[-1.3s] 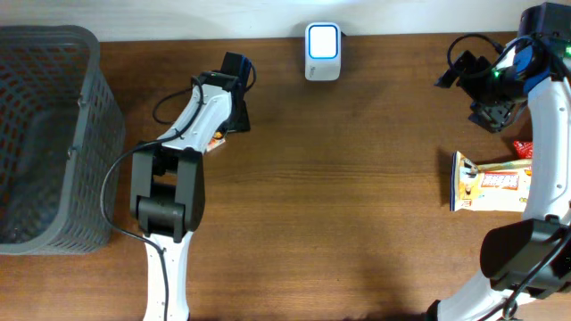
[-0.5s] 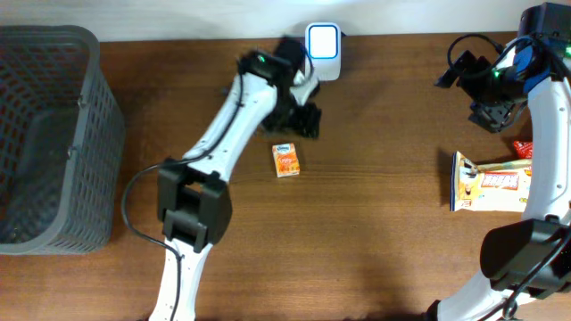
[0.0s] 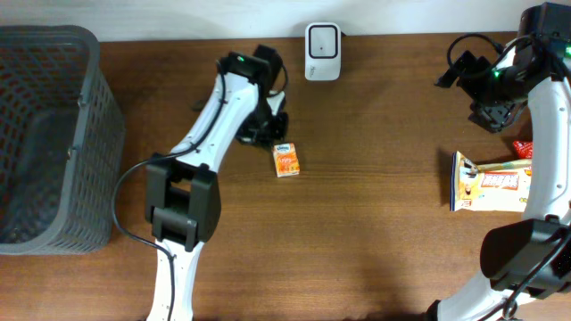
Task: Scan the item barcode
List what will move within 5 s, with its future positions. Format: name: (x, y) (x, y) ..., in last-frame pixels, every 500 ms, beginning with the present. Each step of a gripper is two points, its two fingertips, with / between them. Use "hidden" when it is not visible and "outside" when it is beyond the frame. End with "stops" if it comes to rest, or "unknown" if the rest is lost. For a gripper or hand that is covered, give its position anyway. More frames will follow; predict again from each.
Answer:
small orange tissue pack: (285, 160) (279, 157) (272, 155) (267, 153) (267, 153) (265, 152) (271, 150) (276, 148) (276, 149) (273, 149) (278, 147)
robot's left gripper: (273, 149)/(273, 149) (280, 165)/(280, 165) (266, 159)/(266, 159) (260, 153)/(260, 153) (260, 145)/(260, 145) (255, 154)/(255, 154) (251, 160)/(251, 160) (261, 140)/(261, 140) (267, 145)/(267, 145) (265, 151)/(265, 151) (256, 155)/(256, 155)

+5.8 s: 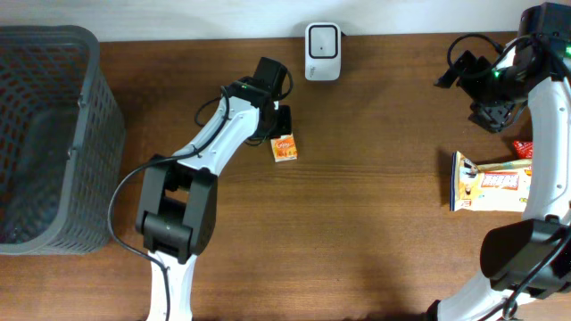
small orange tissue pack: (284, 146) (276, 146) (265, 144) (259, 148) (253, 149) (249, 149) (249, 150) (248, 151) (244, 151) (247, 149) (253, 147)
robot's left gripper: (276, 130)/(276, 130) (266, 138)/(266, 138) (256, 137)/(256, 137) (253, 135)/(253, 135) (245, 144)/(245, 144) (242, 143)/(242, 143) (236, 140)/(236, 140) (237, 151)/(237, 151) (235, 152)/(235, 152) (231, 158)/(231, 158) (208, 112)/(251, 109)

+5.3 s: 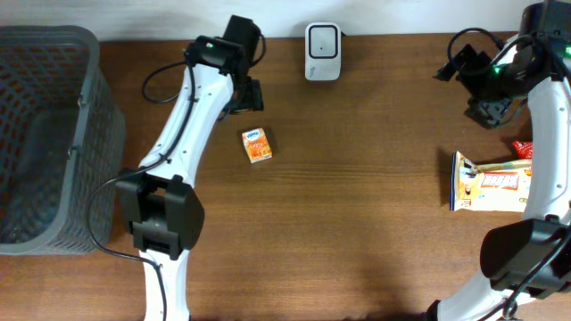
small orange tissue pack: (257, 145) (257, 145) (257, 145) (257, 145) (255, 149) (308, 153) hidden hidden (333, 165) hidden hidden
robot's left gripper: (203, 110)/(246, 106) (170, 110)/(213, 101) (170, 111)/(213, 102) (170, 111)/(213, 102) (170, 111)/(213, 102) (170, 111)/(213, 102) (170, 111)/(213, 102) (170, 111)/(213, 102) (171, 111)/(213, 101) (176, 112)/(218, 102) (176, 112)/(219, 102)
robot's right gripper: (434, 77)/(463, 111) (317, 103)/(355, 118) (264, 143)/(296, 147) (259, 142)/(281, 143) (258, 147)/(260, 147) (313, 147)/(314, 147) (347, 130)/(347, 130) (342, 146)/(342, 146) (332, 156)/(335, 155) (344, 146)/(345, 146) (364, 137)/(364, 137)

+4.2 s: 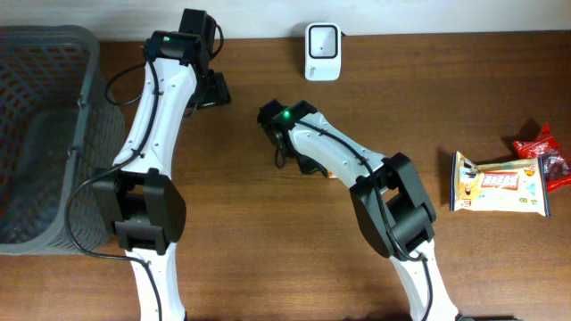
small orange tissue pack: (333, 165) hidden hidden hidden hidden (344, 156) stops
robot's left gripper: (171, 111)/(214, 101) (176, 112)/(218, 102) (176, 112)/(218, 102) (176, 112)/(219, 102) (177, 112)/(219, 102) (180, 112)/(222, 103) (245, 137)/(279, 136) (293, 156)/(330, 166) (314, 139)/(354, 144) (333, 150)/(353, 153) (338, 153)/(346, 154)
robot's right gripper: (336, 156)/(337, 156) (354, 141)/(354, 141) (360, 141)/(361, 141) (353, 146)/(357, 145) (337, 158)/(351, 150) (340, 109)/(384, 108) (434, 94)/(475, 111) stops

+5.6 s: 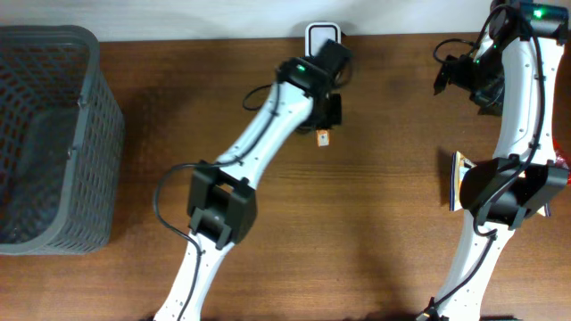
small orange tissue pack: (323, 132) (306, 99) (317, 85) (323, 79) (324, 79) (330, 79) (344, 81) (355, 74) hidden hidden hidden
robot's left gripper: (322, 124)/(326, 123) (311, 97)/(313, 95) (322, 81)/(325, 78) (329, 77)/(332, 74) (326, 76)/(329, 73) (326, 76)/(329, 73) (305, 89)/(323, 77) (246, 107)/(274, 98) (232, 117)/(261, 111) (221, 122)/(251, 116) (215, 123)/(246, 115)
robot's right gripper: (437, 93)/(478, 112) (411, 80)/(446, 101) (351, 70)/(364, 92) (319, 59)/(328, 77) (326, 61)/(334, 75) (329, 64)/(334, 73) (337, 74)/(337, 74) (371, 59)/(371, 59) (337, 19)/(337, 18) (334, 25)/(334, 25) (367, 43)/(367, 43)

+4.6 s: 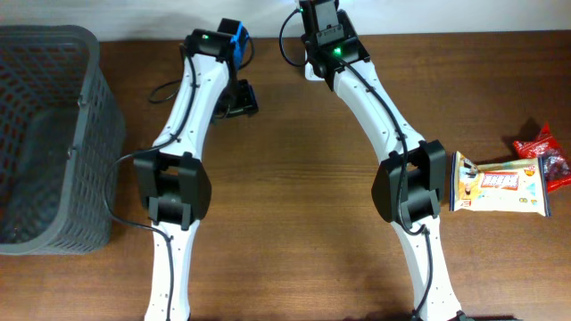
robot's right gripper: (333, 25)/(334, 25) (387, 56)/(387, 55) (529, 104)/(529, 104) (526, 120)/outside (542, 90)/outside (456, 165)/(515, 185) (442, 168)/(498, 187) (449, 145)/(503, 163) (431, 189)/(478, 193) (425, 186)/(469, 190) (421, 184)/(463, 191)

